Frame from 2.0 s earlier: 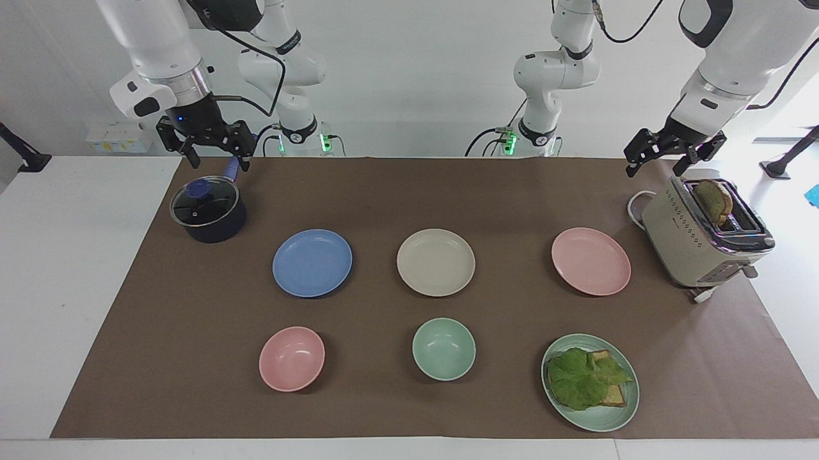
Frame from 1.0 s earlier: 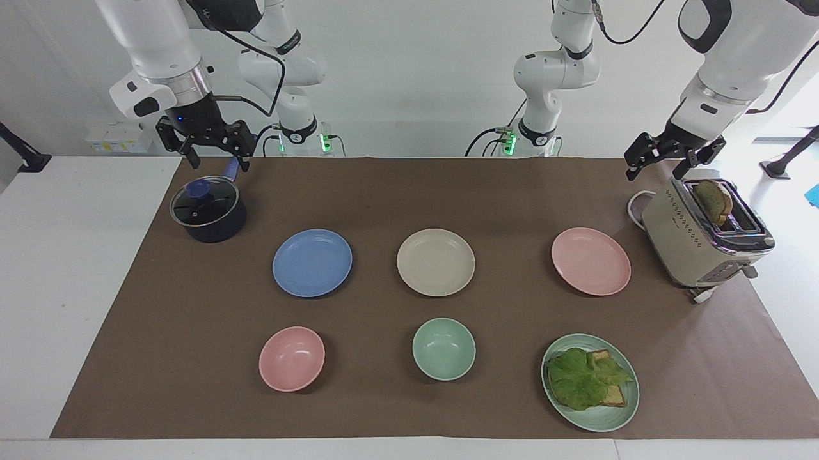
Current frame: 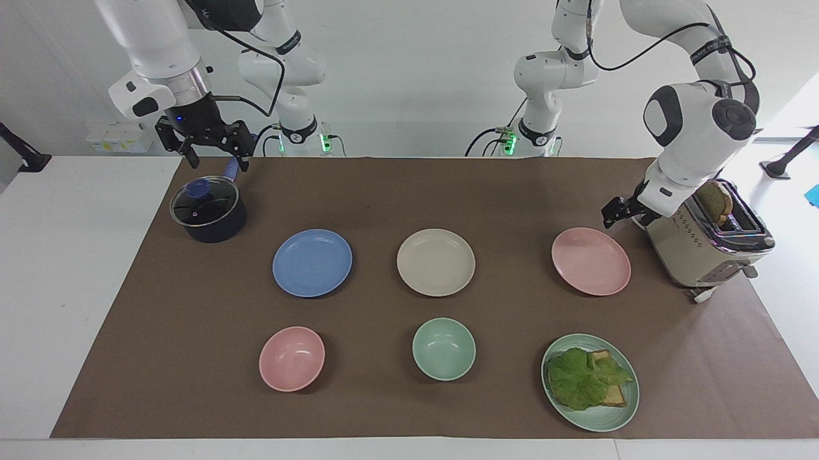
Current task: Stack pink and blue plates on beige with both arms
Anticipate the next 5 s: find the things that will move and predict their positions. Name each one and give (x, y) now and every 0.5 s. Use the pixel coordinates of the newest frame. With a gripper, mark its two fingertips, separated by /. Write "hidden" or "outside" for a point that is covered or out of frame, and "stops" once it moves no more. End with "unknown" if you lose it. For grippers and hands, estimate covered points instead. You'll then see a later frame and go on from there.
pink plate: (591, 261) (591, 261) (591, 261) (588, 262) (571, 252) (491, 249) (443, 249) (436, 263) stops
robot's left gripper: (611, 241)/(643, 236) (612, 250)/(637, 238) (615, 249)/(621, 245) (616, 246)/(617, 246) (607, 234)/(608, 234) (531, 232)/(532, 231) (476, 233)/(477, 232) (470, 250)/(471, 250) (473, 249)/(474, 249) (467, 251)/(491, 244) (554, 241)/(590, 240)
robot's right gripper: (197, 164)/(243, 168) (197, 164)/(243, 168) (197, 164)/(243, 168) (197, 164)/(243, 168) (197, 164)/(243, 168) (196, 164)/(242, 168) (194, 164)/(240, 168) (194, 165)/(240, 168) (195, 167)/(240, 170) (196, 169)/(241, 172) (204, 191)/(247, 194)

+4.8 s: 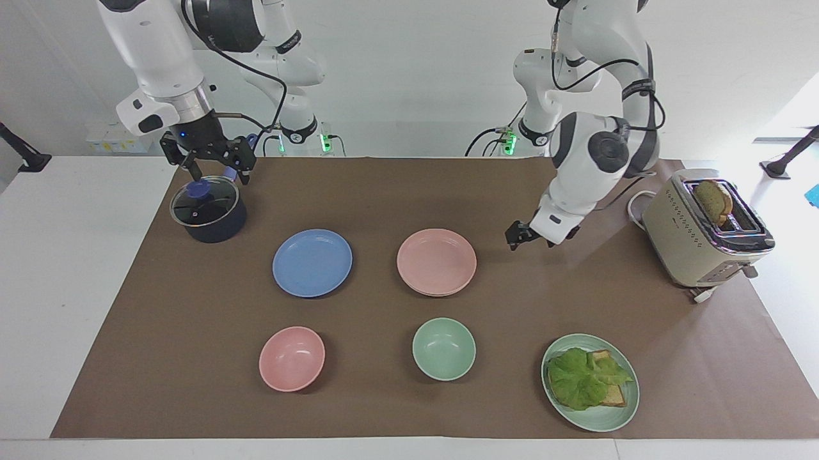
blue plate: (312, 262) (312, 262) (312, 262) (312, 262) (314, 270) (315, 272) (350, 259) (387, 252) (415, 252) (431, 257) (436, 259)
robot's left gripper: (514, 248)/(549, 245) (610, 210)/(652, 210) (641, 187)/(687, 185) stops
robot's right gripper: (199, 174)/(243, 178) (223, 229)/(262, 231) (243, 262)/(279, 264) (261, 268)/(284, 269) (277, 269)/(279, 269) (276, 263)/(278, 263) (309, 252)/(310, 252) (352, 248)/(354, 248) (388, 251)/(390, 251) (396, 258)/(398, 258) (396, 257)/(397, 256)

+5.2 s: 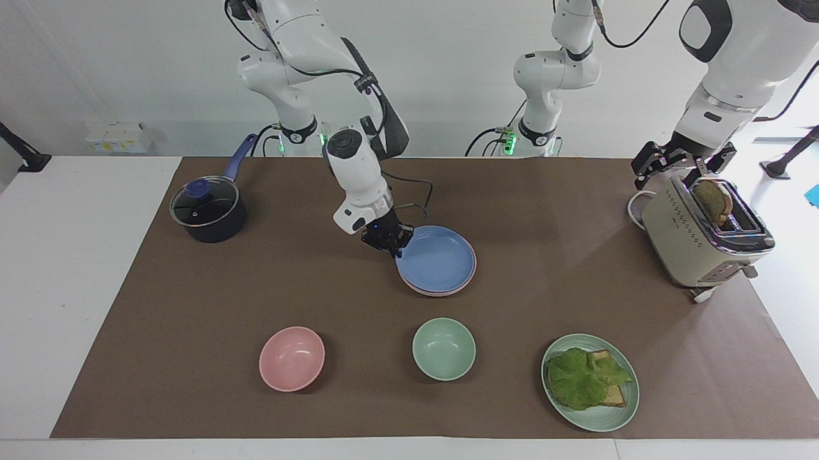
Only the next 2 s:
robot's right gripper: (394, 257)/(400, 256) (385, 256)/(411, 254) (294, 230)/(330, 234) (222, 178)/(261, 184) (200, 151)/(245, 159)

